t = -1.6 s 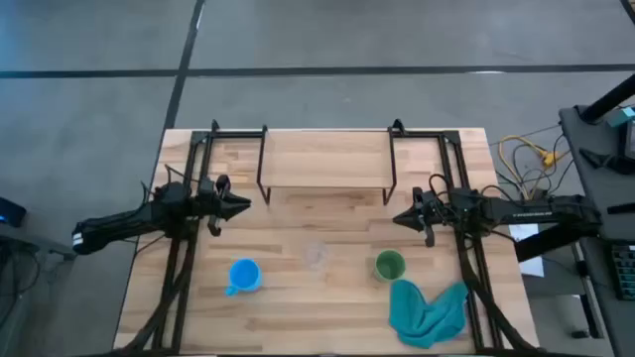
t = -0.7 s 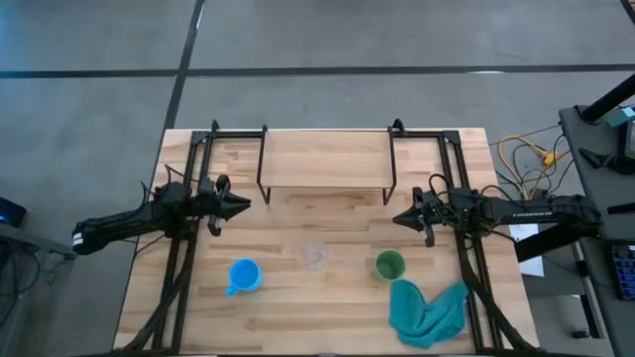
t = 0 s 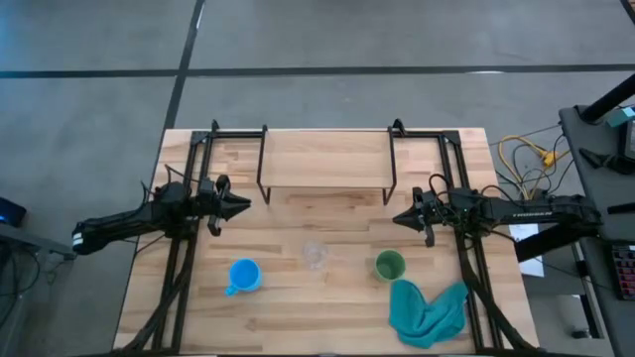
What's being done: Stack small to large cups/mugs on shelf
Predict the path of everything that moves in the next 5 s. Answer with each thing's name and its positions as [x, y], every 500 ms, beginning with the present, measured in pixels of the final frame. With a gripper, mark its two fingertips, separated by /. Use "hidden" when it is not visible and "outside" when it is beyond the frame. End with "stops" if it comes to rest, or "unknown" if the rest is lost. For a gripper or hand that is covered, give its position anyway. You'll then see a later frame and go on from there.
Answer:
green cup: [389, 266] [389, 266] [389, 266] [389, 266] [389, 266] [389, 266] [389, 266] [389, 266] [389, 266] [387, 263] [382, 238]
robot's left gripper: [252, 204]/[252, 207] [252, 204]/[252, 207] [252, 204]/[252, 207] [252, 203]/[252, 205] [251, 200]/[250, 203] [240, 197]/[239, 200] [240, 177]/[239, 180] [234, 178]/[233, 181] [231, 177]/[230, 181] stops
robot's right gripper: [392, 220]/[392, 219] [392, 220]/[392, 219] [392, 219]/[392, 218] [399, 227]/[399, 227] [414, 234]/[414, 234] [406, 227]/[405, 226] [402, 239]/[402, 237] [397, 250]/[397, 243] [394, 258]/[394, 250] [385, 251]/[385, 245] [380, 236]/[380, 236]

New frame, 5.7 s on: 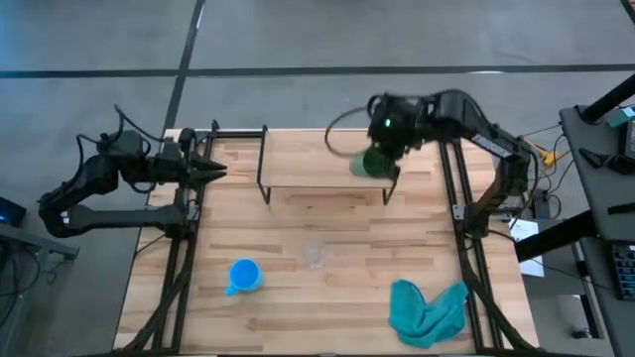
green cup: [371, 163] [374, 147] [371, 151] [371, 151] [370, 152] [370, 153] [373, 154] [372, 151] [371, 150] [371, 150] hidden
robot's left gripper: [238, 168]/[238, 172] [246, 162]/[246, 165] [240, 138]/[241, 141] [255, 140]/[256, 143] [313, 123]/[314, 126] [340, 136]/[341, 138] [347, 141]/[349, 143] [347, 141]/[349, 144] [348, 140]/[349, 143] [312, 152]/[313, 155] [304, 191]/[305, 194]
robot's right gripper: [377, 149]/[377, 149] [381, 135]/[381, 135] [377, 139]/[377, 139] [377, 140]/[377, 140] [377, 140]/[377, 140] [378, 142]/[378, 142] [381, 141]/[381, 141] [380, 142]/[382, 138] [378, 134]/[380, 130] [375, 136]/[376, 132] [362, 172]/[363, 168]

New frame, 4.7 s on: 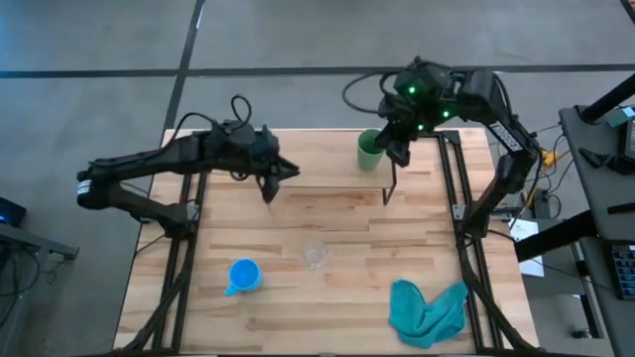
clear plastic cup: [315, 256] [315, 256] [315, 256] [315, 256] [314, 256] [313, 256] [313, 256] [312, 255] [306, 245] [291, 203] [285, 179]
robot's left gripper: [299, 168]/[299, 171] [304, 199]/[305, 202] [314, 234]/[314, 237] [315, 241]/[316, 243] [313, 243]/[314, 245] [313, 242]/[314, 244] [313, 242]/[315, 244] [314, 243]/[314, 245] [312, 238]/[312, 238] [294, 170]/[294, 170] [274, 143]/[274, 143]
robot's right gripper: [373, 146]/[374, 142] [361, 188]/[361, 184] [362, 217]/[363, 212] [363, 232]/[363, 226] [356, 232]/[356, 226] [354, 232]/[354, 226] stops

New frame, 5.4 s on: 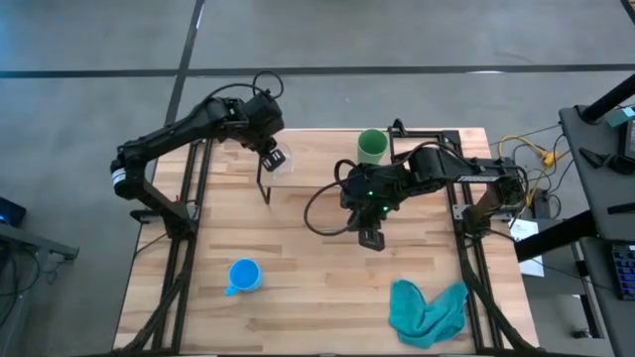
robot's left gripper: [276, 145]/[276, 145] [278, 145]/[278, 145] [278, 145]/[278, 146] [280, 139]/[283, 144] [272, 128]/[275, 133] [250, 163]/[252, 168] [232, 204]/[235, 208] [244, 244]/[246, 249] [242, 262]/[243, 267] [244, 262]/[246, 268] [249, 261]/[250, 267]

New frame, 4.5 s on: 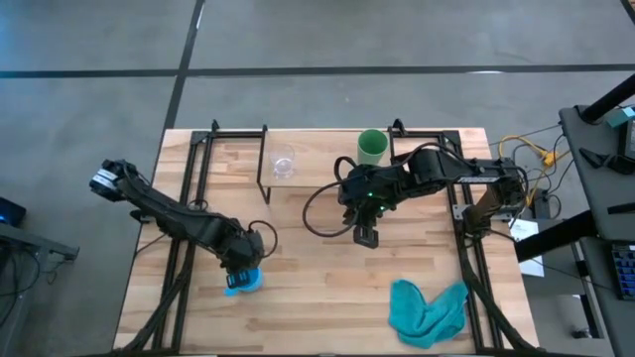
blue mug: [244, 276] [255, 273] [265, 270] [276, 267] [315, 197] [325, 171] [319, 159] [318, 162] [319, 163] [321, 163] [324, 166]
robot's left gripper: [244, 262]/[246, 268] [249, 261]/[250, 267] [250, 264]/[250, 265] [273, 250]/[273, 251] [305, 181]/[305, 181] [317, 152]/[317, 152] [310, 143]/[310, 143] [309, 146]/[309, 146] [312, 145]/[312, 145] [314, 148]/[314, 148] [317, 150]/[317, 150]

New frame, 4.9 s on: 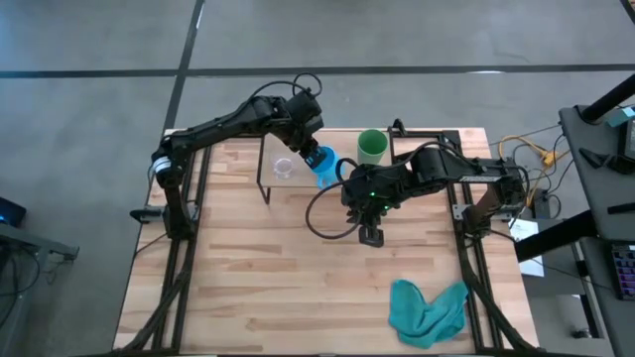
robot's left gripper: [318, 150]/[318, 150] [316, 147]/[317, 149] [319, 139]/[320, 141] [305, 112]/[306, 114] [261, 111]/[262, 113] [233, 115]/[234, 117] [231, 136]/[232, 137] [204, 152]/[204, 153] [213, 167]/[213, 169] [215, 170]/[215, 171] [229, 170]/[229, 172]
robot's right gripper: [348, 221]/[348, 216] [348, 221]/[348, 216] [347, 221]/[347, 216] [347, 219]/[347, 215] [393, 183]/[393, 178] [429, 177]/[427, 172] [439, 188]/[437, 183] [442, 195]/[440, 191] [426, 217]/[423, 212] [417, 222]/[415, 219] [414, 223]/[412, 219]

